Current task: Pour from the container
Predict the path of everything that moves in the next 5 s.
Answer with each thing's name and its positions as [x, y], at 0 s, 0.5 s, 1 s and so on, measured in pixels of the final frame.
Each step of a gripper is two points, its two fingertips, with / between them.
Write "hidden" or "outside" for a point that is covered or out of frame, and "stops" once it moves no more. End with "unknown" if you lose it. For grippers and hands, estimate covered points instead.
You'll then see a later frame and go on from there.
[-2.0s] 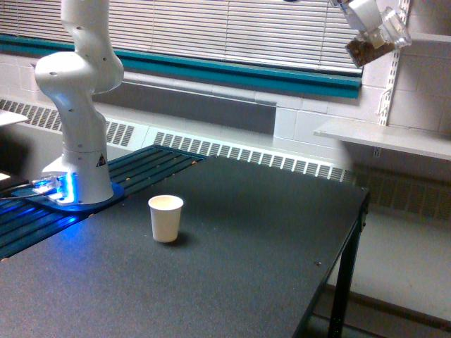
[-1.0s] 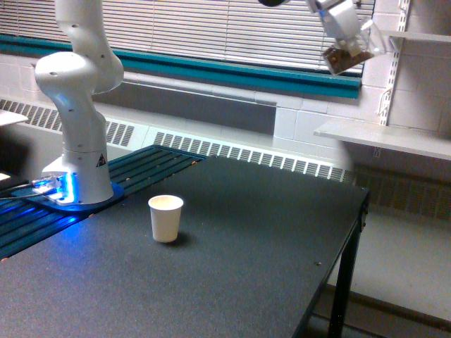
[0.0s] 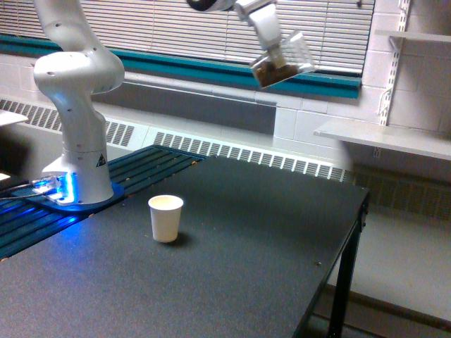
clear glass of nuts: [283, 61] [241, 74] [218, 81] [195, 88] [177, 93] [167, 94] [160, 97] [158, 102] [155, 108] [153, 111] [151, 114]
white robot gripper: [280, 66]/[276, 58] [236, 80]/[236, 71] [210, 87]/[216, 78] [183, 94]/[195, 85] [163, 99]/[180, 90] [151, 101]/[172, 92] [143, 103]/[167, 95] [141, 108]/[165, 99] [138, 114]/[163, 105] [136, 116]/[160, 107] [133, 118]/[158, 109]

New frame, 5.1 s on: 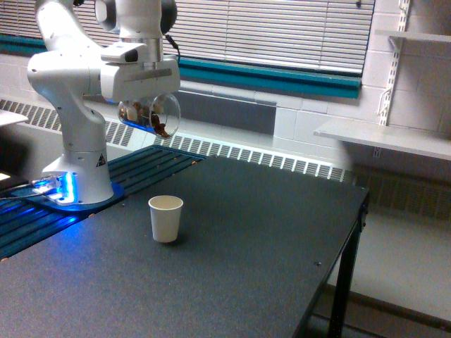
clear glass of nuts: [150, 114] [149, 118] [149, 121] [148, 125] [148, 129] [146, 130] [144, 132] [144, 132] [144, 132] [143, 134] [143, 137]
white robot gripper: [133, 118]/[158, 110] [132, 122]/[157, 113] [131, 125]/[156, 116] [130, 129]/[155, 120] [131, 134]/[154, 124] [129, 136]/[153, 126] [128, 137]/[151, 127] [127, 137]/[150, 127] [127, 138]/[150, 128] [126, 140]/[149, 130] [127, 142]/[149, 132]

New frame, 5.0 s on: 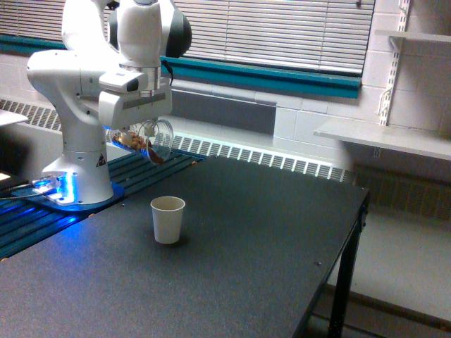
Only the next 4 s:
clear glass of nuts: [143, 137] [145, 139] [144, 141] [144, 142] [144, 142] [144, 144] [143, 146] [140, 149] [140, 149]
white robot gripper: [127, 142]/[149, 132] [129, 144]/[151, 134] [128, 146]/[149, 135] [129, 146]/[149, 135] [130, 148]/[149, 137] [129, 150]/[149, 138] [128, 151]/[149, 139] [126, 154]/[146, 142] [125, 155]/[145, 143]

